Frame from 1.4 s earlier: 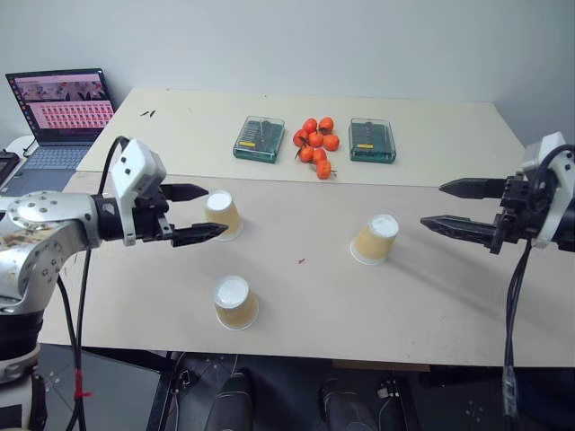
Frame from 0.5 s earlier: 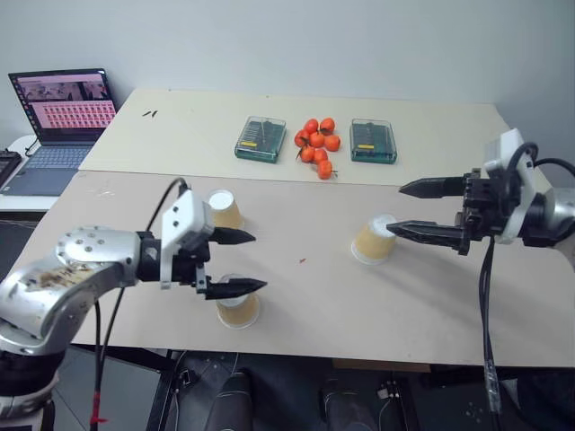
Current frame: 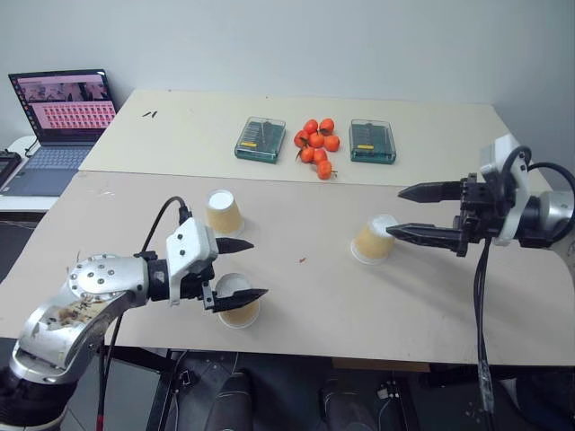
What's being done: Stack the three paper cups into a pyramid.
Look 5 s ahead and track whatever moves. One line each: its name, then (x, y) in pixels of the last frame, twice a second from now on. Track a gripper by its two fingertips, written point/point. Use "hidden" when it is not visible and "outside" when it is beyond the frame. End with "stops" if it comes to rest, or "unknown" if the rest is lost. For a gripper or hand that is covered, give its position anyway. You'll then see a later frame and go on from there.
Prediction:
tan paper cup: (236, 303) (236, 300) (236, 298) (252, 279) (284, 263) (315, 247) (320, 249) stops
left gripper: (269, 290)/(254, 246) (262, 295)/(251, 256) (256, 299)/(247, 265) (269, 284)/(263, 254) (299, 270)/(298, 241) (330, 255)/(333, 227) (338, 250)/(339, 209) (309, 186)/(297, 141) (189, 165)/(151, 143) (211, 183)/(176, 163) (232, 200)/(201, 182)
right gripper: (385, 230)/(397, 195) (387, 227)/(400, 193) (389, 225)/(404, 190) (392, 224)/(410, 191) (396, 227)/(419, 194) (400, 231)/(427, 197) (401, 228)/(430, 194) (392, 221)/(417, 186) (388, 224)/(404, 189) (399, 224)/(415, 188) (409, 224)/(426, 186)

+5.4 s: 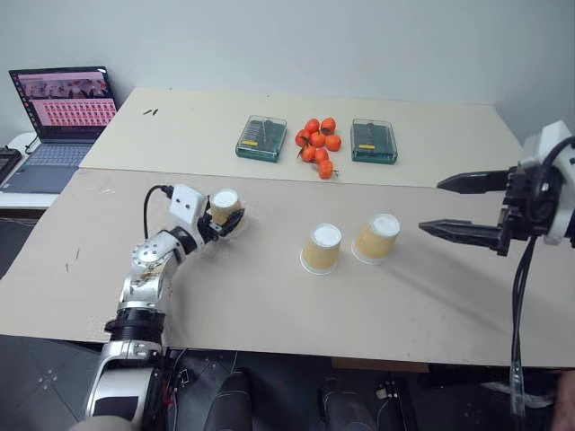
tan paper cup: (227, 213) (246, 226) (265, 240) (278, 246) stops
tan paper cup: (375, 240) (375, 240) (375, 240) (375, 240) (375, 240) (375, 240) (375, 240) (375, 240) (366, 236) (365, 232) (348, 175)
left gripper: (244, 208)/(219, 197) (263, 223)/(239, 208) (281, 238)/(259, 220) (293, 245)/(274, 226) (300, 251)/(279, 222) (314, 208)/(297, 170) (249, 227)/(236, 184) (250, 226)/(237, 181) (260, 223)/(245, 178) (263, 221)/(247, 176) (261, 251)/(246, 207)
right gripper: (418, 225)/(436, 186) (408, 227)/(423, 186) (397, 228)/(410, 187) (405, 230)/(420, 188) (418, 230)/(436, 188) (418, 231)/(436, 190) (424, 239)/(445, 210) (381, 251)/(396, 224) (364, 239)/(379, 213) (359, 232)/(374, 209) (340, 176)/(355, 144)

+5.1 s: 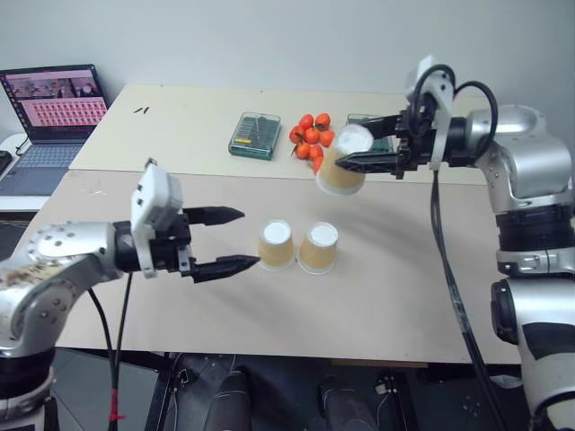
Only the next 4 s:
tan paper cup: (344, 161) (319, 196) (302, 215) (299, 217) (302, 217) stops
left gripper: (261, 259)/(245, 215) (265, 257)/(249, 213) (268, 255)/(252, 209) (269, 251)/(252, 206) (274, 244)/(257, 201) (280, 244)/(262, 202) (280, 240)/(261, 198) (276, 229)/(256, 188) (267, 212)/(244, 172)
right gripper: (335, 163)/(350, 128) (308, 199)/(318, 162) (290, 221)/(297, 182) (287, 224)/(294, 185) (294, 228)/(300, 182) (301, 217)/(303, 176) (306, 204)/(310, 162) (331, 180)/(338, 137) (365, 161)/(376, 116)

